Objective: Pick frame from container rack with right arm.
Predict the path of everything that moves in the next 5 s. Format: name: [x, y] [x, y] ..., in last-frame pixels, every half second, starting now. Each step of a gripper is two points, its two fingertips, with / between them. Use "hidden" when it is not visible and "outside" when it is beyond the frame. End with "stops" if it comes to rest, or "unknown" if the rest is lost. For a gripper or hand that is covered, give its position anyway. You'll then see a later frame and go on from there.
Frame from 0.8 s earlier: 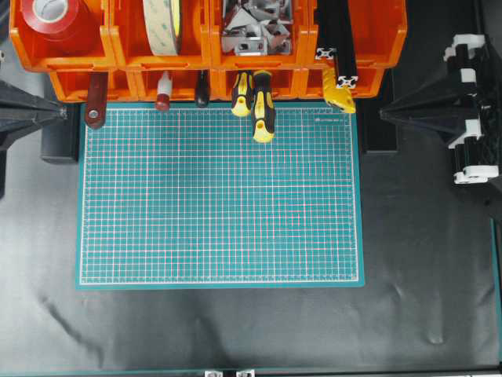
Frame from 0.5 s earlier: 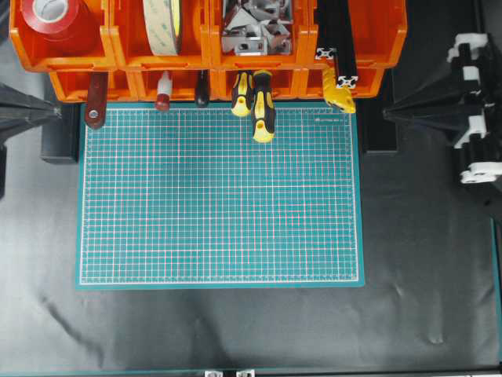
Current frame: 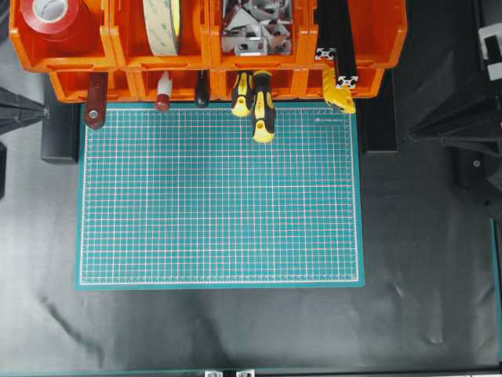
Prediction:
black aluminium extrusion frame: [343, 38] [343, 38] [343, 38] [343, 38] [343, 38] [343, 41] [344, 58] [332, 94] [269, 205] [241, 227] [233, 201]
robot's left gripper: [33, 97]/[33, 103] [37, 96]/[37, 102] [37, 102]/[36, 109] [41, 106]/[40, 113] [41, 107]/[40, 113] [40, 106]/[40, 112] [40, 106]/[39, 112] [39, 106]/[39, 112] [20, 100]/[19, 106] [16, 98]/[15, 104] [19, 94]/[18, 100]
robot's right gripper: [415, 135]/[413, 124] [397, 123]/[397, 112] [385, 122]/[391, 101] [352, 140]/[362, 94] [330, 101]/[340, 56] [331, 97]/[336, 65] [343, 106]/[347, 88] [334, 171]/[337, 159] [281, 293]/[276, 288] [275, 254]/[265, 247] [249, 198]/[240, 187]

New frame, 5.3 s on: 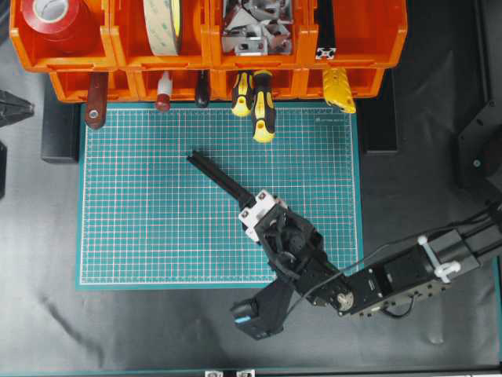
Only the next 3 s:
black aluminium extrusion frame: [228, 186] [226, 195] stops
robot's left gripper: [17, 93]/[16, 100] [14, 92]/[13, 99] [17, 97]/[16, 103] [1, 97]/[1, 103] stops
robot's right gripper: [251, 216]/[240, 205] [250, 238]/[239, 227] [273, 270]/[253, 245] [280, 269]/[266, 220] [309, 241]/[308, 181] [353, 226]/[350, 165] [384, 197]/[380, 136]

